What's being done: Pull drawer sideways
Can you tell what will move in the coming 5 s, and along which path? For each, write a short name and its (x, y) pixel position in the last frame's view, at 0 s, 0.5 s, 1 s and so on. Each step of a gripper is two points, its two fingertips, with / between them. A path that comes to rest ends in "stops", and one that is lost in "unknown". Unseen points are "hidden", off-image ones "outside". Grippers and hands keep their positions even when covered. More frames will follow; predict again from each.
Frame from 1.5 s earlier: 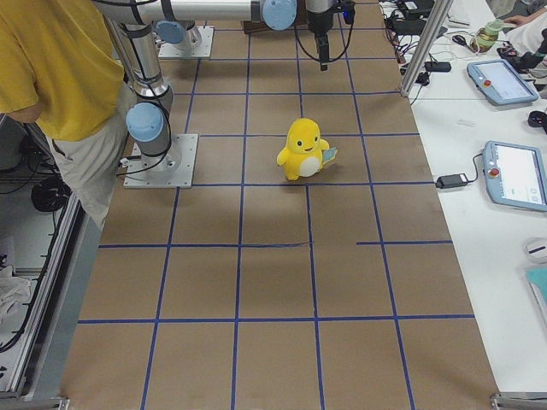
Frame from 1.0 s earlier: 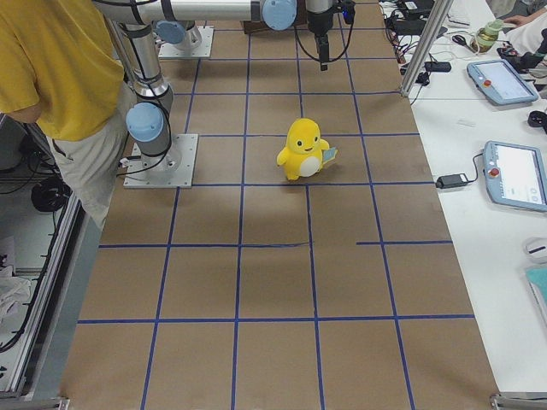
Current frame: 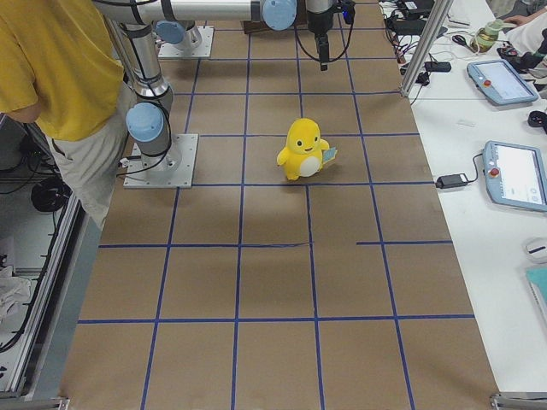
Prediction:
robot's left gripper: outside outside outside/(281, 10) outside/(274, 11) outside/(273, 8) outside/(276, 10) outside/(277, 6) outside/(277, 2) outside stops

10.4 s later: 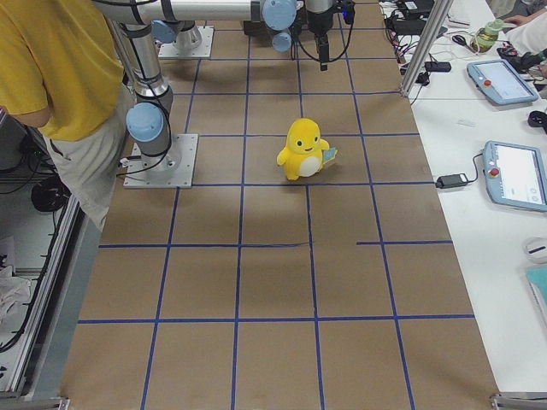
robot's left gripper: (283, 2)/(281, 6) (283, 2)/(282, 6) (284, 2)/(283, 6) (284, 3)/(283, 7) (285, 5)/(284, 9) (285, 6)/(284, 10) (286, 3)/(283, 12) outside/(282, 16) outside/(284, 13) outside/(289, 3) outside

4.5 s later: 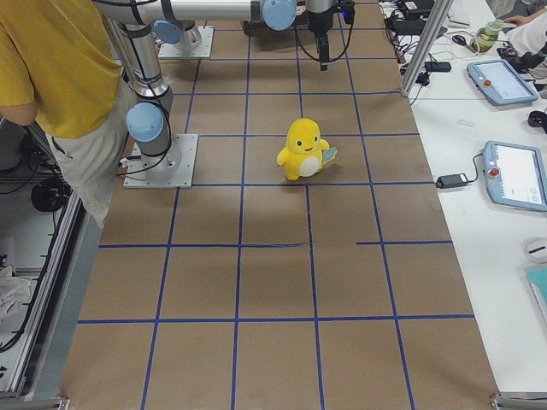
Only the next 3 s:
robot's left gripper: outside/(289, 2) outside outside stops

